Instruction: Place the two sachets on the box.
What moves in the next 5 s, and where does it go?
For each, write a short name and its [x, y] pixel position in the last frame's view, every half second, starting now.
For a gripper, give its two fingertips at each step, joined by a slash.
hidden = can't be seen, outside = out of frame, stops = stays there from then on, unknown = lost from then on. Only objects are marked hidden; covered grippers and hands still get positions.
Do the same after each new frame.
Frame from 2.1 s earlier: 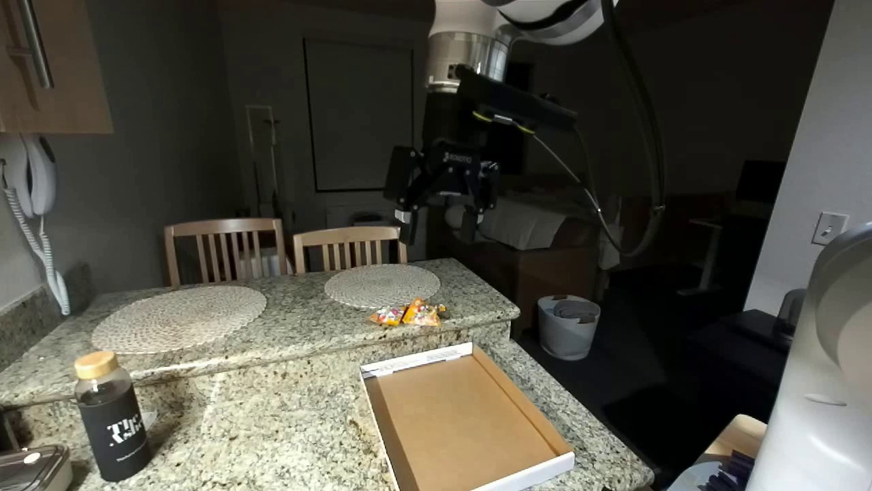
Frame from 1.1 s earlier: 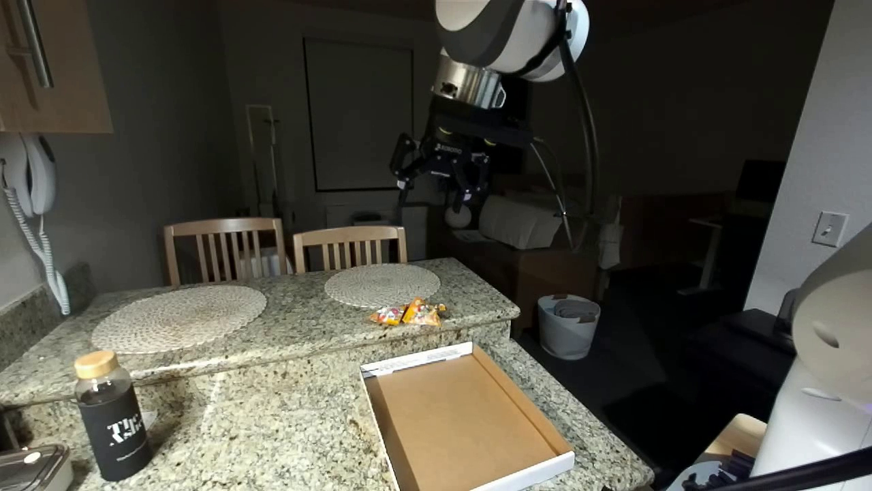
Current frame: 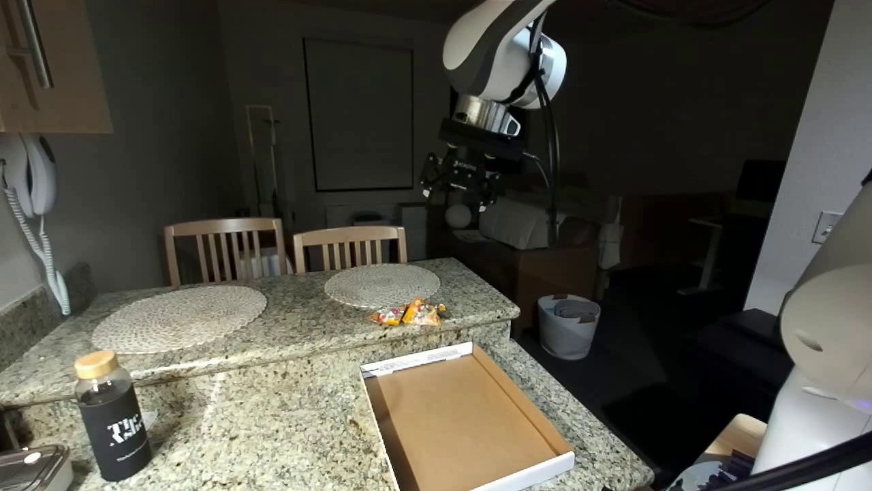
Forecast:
gripper: [471, 222]/[429, 211] [459, 228]/[424, 212] [446, 260]/[417, 244] [444, 263]/[415, 247] [445, 280]/[417, 268] [459, 297]/[432, 288] [458, 305]/[433, 298] [445, 305]/[423, 295] [439, 309]/[420, 298] [438, 314]/[426, 306] [437, 306]/[433, 304]

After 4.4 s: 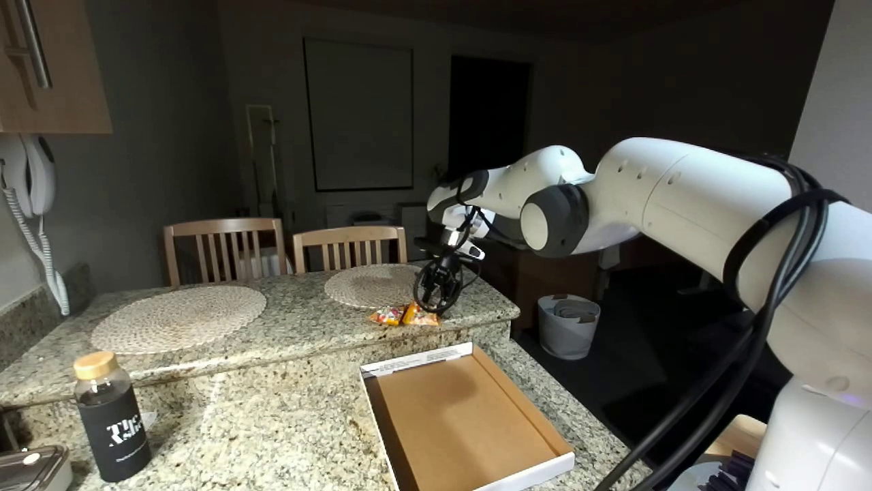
orange and white snack sachet: [421, 315] [424, 315] [425, 318] [425, 318] [425, 318] [425, 318] [424, 316] [426, 327] [432, 363] [433, 387] [433, 387]
gripper: [439, 313]/[426, 305] [437, 308]/[432, 304] [434, 306]/[433, 305] [437, 306]/[430, 301] [437, 302]/[420, 292] [433, 309]/[419, 303] [434, 311]/[429, 310] [433, 312]/[431, 311] [453, 332]/[451, 333] [457, 318]/[448, 320] [425, 302]/[401, 301]

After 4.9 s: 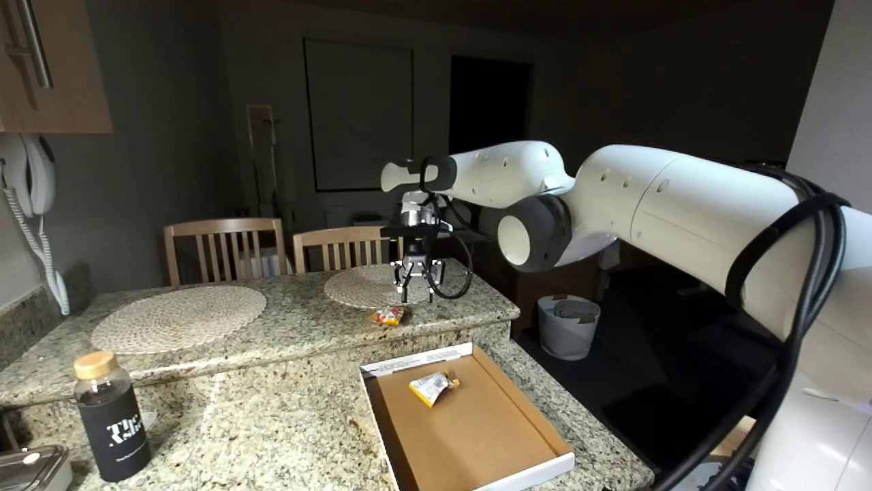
orange and white snack sachet: [388, 315] [387, 316] [389, 317] [391, 318] [392, 315] [392, 313] [403, 311] [439, 318] [460, 355] [470, 417] [470, 417]
gripper: [430, 303]/[407, 303] [399, 303]/[374, 292] [398, 307]/[372, 296] [391, 317]/[367, 306] [395, 316]/[375, 305] [391, 318]/[381, 313] [404, 315]/[402, 315] [440, 322]/[438, 322] [468, 316]/[452, 326] [455, 296]/[423, 310] [438, 273]/[405, 276]

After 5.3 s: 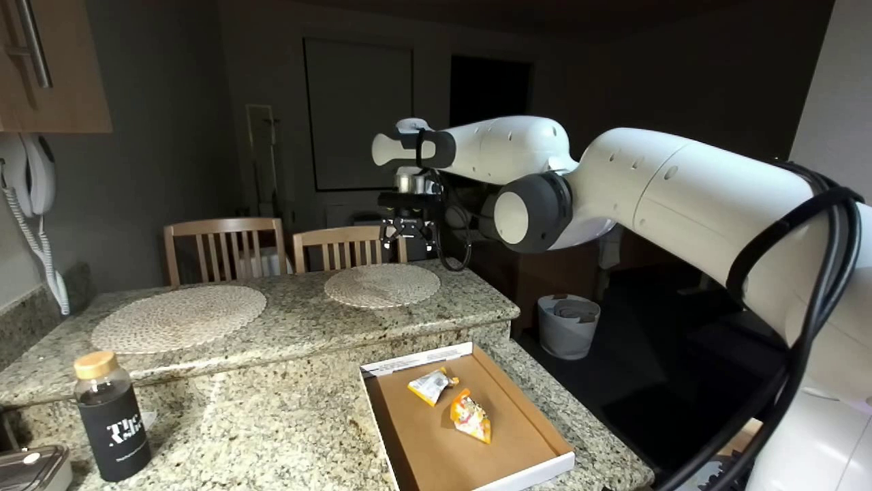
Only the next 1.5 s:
gripper: [426, 260]/[394, 258] [412, 242]/[381, 238] [422, 235]/[390, 235] [423, 235]/[392, 235]

